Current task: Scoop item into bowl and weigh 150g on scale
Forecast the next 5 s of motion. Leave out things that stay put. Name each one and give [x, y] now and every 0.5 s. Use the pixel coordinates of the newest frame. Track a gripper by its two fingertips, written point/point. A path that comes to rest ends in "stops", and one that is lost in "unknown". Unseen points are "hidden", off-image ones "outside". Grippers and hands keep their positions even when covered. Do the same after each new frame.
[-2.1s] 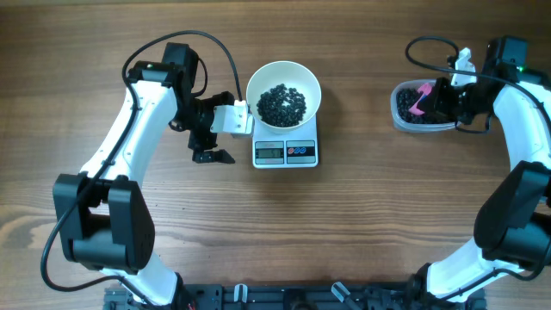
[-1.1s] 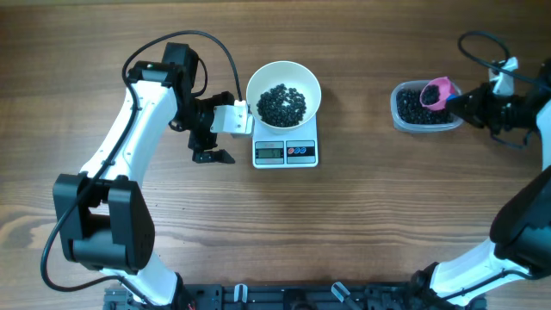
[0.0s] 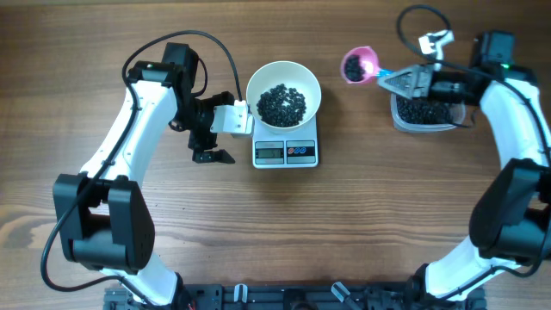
pink scoop with blue handle: [365, 66] [304, 78] [298, 65] [292, 71] [286, 68] [309, 68] [349, 70] [389, 73] [385, 75] [373, 72] [373, 70]
robot's right gripper: [378, 82]/[378, 82] [317, 91]/[318, 90] [312, 82]/[313, 81] [306, 88]/[307, 87] [303, 83]/[303, 82] [332, 68]/[333, 68] [409, 74]/[409, 74] [409, 83]/[409, 83] [398, 84]/[398, 84] [389, 83]/[389, 84] [390, 81]/[390, 82]

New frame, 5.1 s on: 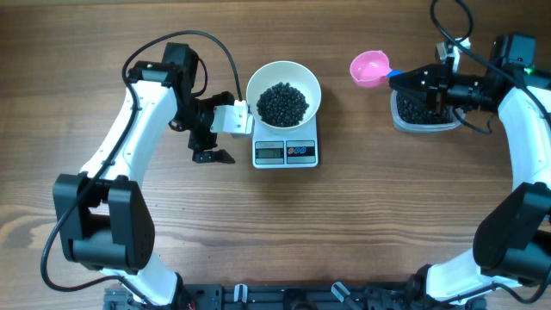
pink scoop with blue handle: [374, 70] [388, 58] [437, 67] [460, 71] [462, 73] [453, 76] [447, 80] [440, 102] [428, 104] [421, 101] [420, 101]
robot's right gripper: [390, 81]/[391, 82] [398, 70]/[398, 71] [449, 80]/[449, 80] [465, 86]/[466, 86] [465, 86]/[466, 86] [454, 90]/[454, 90] [450, 90]/[451, 90] [441, 113]/[442, 113] [425, 108]/[426, 108] [417, 105]/[417, 105] [415, 114]/[416, 115]

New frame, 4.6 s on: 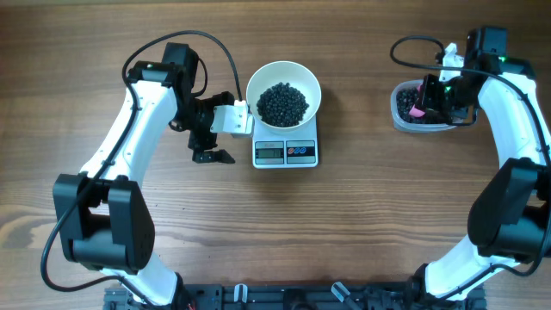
pink scoop with blue handle: [420, 101] [420, 101] [423, 102] [427, 101] [441, 96] [440, 87] [422, 76] [353, 74] [311, 79] [299, 66] [298, 60]
robot's right gripper: [417, 105]/[417, 105] [418, 112]/[418, 112] [426, 108]/[427, 108] [433, 106]/[433, 106] [454, 104]/[454, 105] [455, 99]/[455, 99] [434, 89]/[434, 89] [366, 84]/[366, 84] [325, 90]/[325, 90] [314, 76]/[315, 76] [312, 77]/[312, 76]

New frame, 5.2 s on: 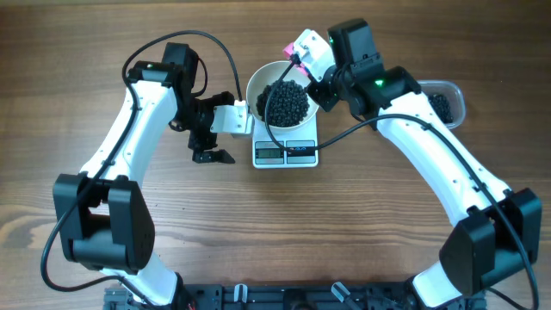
pink scoop with blue handle: [298, 59] [342, 55] [449, 66] [432, 103] [418, 103] [438, 98] [430, 87] [422, 76] [388, 75] [348, 76] [308, 77]
robot's right gripper: [311, 74]/[312, 74] [321, 63]/[322, 63] [452, 84]/[452, 84] [436, 111]/[437, 111] [418, 112]/[418, 112] [447, 108]/[448, 108] [442, 103]/[442, 103] [437, 92]/[437, 92] [376, 87]/[376, 87] [332, 81]/[333, 80] [317, 88]/[317, 87]

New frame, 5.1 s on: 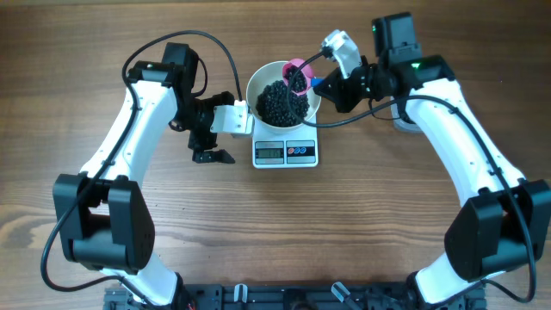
pink scoop with blue handle: [300, 77] [295, 69] [290, 61] [343, 64] [411, 70] [444, 80] [426, 97] [422, 99] [428, 91] [409, 80] [343, 77]
robot's right gripper: [315, 89]/[316, 89] [304, 88]/[304, 88] [308, 78]/[308, 77] [329, 69]/[329, 68] [425, 78]/[425, 78] [437, 105]/[437, 105] [411, 113]/[411, 113] [431, 113]/[431, 113] [442, 107]/[443, 107] [437, 89]/[437, 90] [344, 94]/[345, 94]

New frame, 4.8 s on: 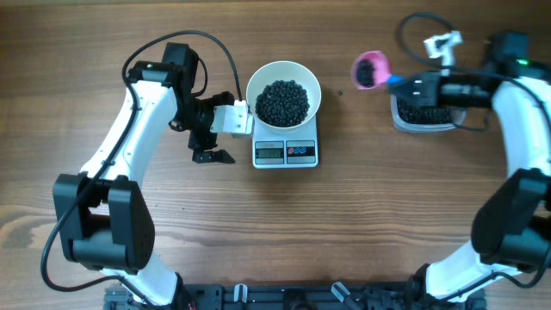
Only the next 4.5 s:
pink scoop with blue handle: [375, 71] [295, 86] [288, 69] [290, 59] [290, 57] [295, 53] [308, 40] [322, 28] [324, 27] [324, 22]
robot's right gripper: [386, 88]/[386, 88] [313, 98]/[313, 98] [306, 85]/[306, 85] [311, 76]/[311, 75] [308, 77]/[308, 77] [317, 72]/[318, 72] [338, 67]/[339, 67] [336, 48]/[336, 48] stops

